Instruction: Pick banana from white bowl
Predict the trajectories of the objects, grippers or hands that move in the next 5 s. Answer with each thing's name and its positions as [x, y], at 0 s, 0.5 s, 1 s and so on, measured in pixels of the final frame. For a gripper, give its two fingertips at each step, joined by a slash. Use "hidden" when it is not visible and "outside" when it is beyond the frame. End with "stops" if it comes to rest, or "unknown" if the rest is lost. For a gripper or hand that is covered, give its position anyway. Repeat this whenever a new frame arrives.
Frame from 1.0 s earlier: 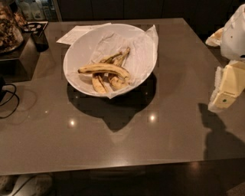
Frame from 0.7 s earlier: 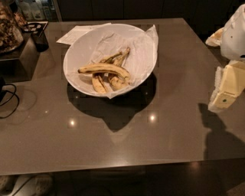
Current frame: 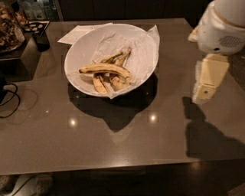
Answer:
robot gripper: [198, 102]/[190, 39] [186, 97]/[176, 35] [185, 96]/[175, 34] [164, 80]/[155, 18] [141, 65]/[135, 6] [133, 67]/[129, 13] [127, 66]/[126, 22] [123, 65]/[124, 29] [120, 68]/[121, 34] [116, 74]/[118, 41] [112, 81]/[116, 49]

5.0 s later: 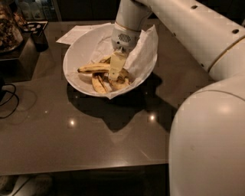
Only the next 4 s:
spotted yellow banana: [105, 70] [105, 71] [104, 72] [104, 73] [101, 71] [98, 69] [94, 66] [85, 73] [80, 73]
robot gripper: [112, 81]/[116, 49] [113, 79]/[116, 61] [112, 78]/[115, 66] [111, 77]/[114, 67] [109, 74]/[112, 65] [106, 72]/[109, 63] [103, 70]/[106, 61] [95, 78]/[99, 67] [93, 78]/[96, 67]

